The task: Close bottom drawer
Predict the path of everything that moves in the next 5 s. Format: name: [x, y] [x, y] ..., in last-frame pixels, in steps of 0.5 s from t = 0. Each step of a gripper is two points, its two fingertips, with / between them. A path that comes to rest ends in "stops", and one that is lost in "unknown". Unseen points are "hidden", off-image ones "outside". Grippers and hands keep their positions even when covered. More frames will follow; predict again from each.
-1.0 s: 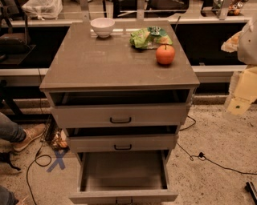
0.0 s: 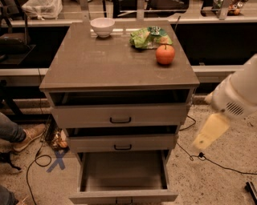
robot gripper with yellow fingers: [197, 151]/[193, 145] [169, 172]/[165, 166] [164, 175]/[161, 170] [158, 190]/[155, 185] [151, 200]/[149, 197] [147, 203]/[145, 203] [147, 203]/[145, 203] [147, 203]/[145, 203] [147, 203]/[145, 203] [148, 203]/[146, 203] [152, 203]/[151, 201]

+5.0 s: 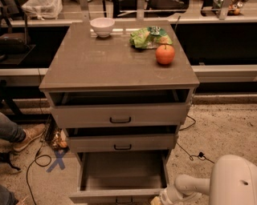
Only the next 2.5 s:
grey drawer with black handle: [124, 177] [124, 173] [124, 172] [123, 167] [123, 162] [123, 160]
robot gripper with yellow fingers: [152, 203]/[151, 201] [151, 200]/[150, 197] [149, 195]/[148, 191] [147, 187]/[147, 183] [145, 177]/[144, 174] [140, 168]/[139, 165]

